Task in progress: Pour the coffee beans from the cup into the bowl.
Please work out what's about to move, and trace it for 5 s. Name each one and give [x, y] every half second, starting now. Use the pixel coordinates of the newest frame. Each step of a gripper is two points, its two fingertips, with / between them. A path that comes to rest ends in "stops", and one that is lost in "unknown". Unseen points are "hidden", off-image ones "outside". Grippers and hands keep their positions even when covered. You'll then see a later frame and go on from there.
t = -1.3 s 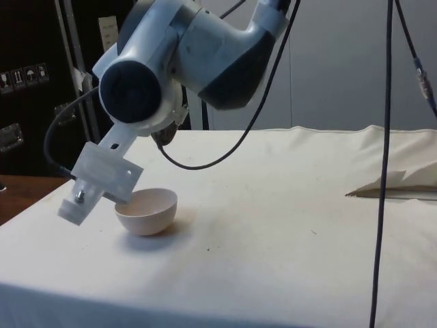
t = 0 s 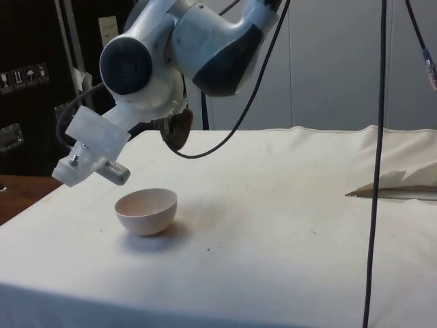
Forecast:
brown wooden cup: [175, 128] [183, 131] [191, 138] [198, 146] [206, 154] [214, 163] [220, 170] [219, 172] [219, 173] stops
black robot gripper: [167, 119]/[180, 117] [175, 120]/[188, 119] [183, 127]/[195, 126] [190, 135]/[203, 134] [198, 144]/[211, 143] [206, 153]/[218, 152] [212, 161]/[225, 160] [212, 161]/[224, 161] stops

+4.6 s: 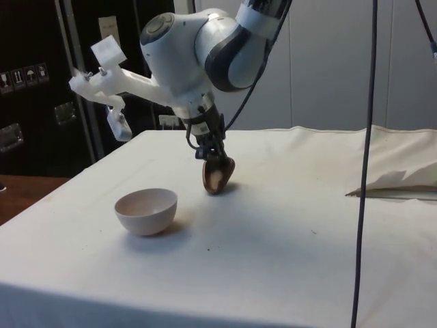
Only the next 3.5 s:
brown wooden cup: [218, 175] [217, 176] [213, 176] [209, 176] [206, 176] stops
black robot gripper: [212, 163]/[223, 163] [211, 162]/[223, 164] [208, 161]/[220, 165] [206, 161]/[216, 165] [203, 160]/[213, 166] [200, 158]/[213, 156] [197, 156]/[212, 147] [195, 154]/[212, 139]

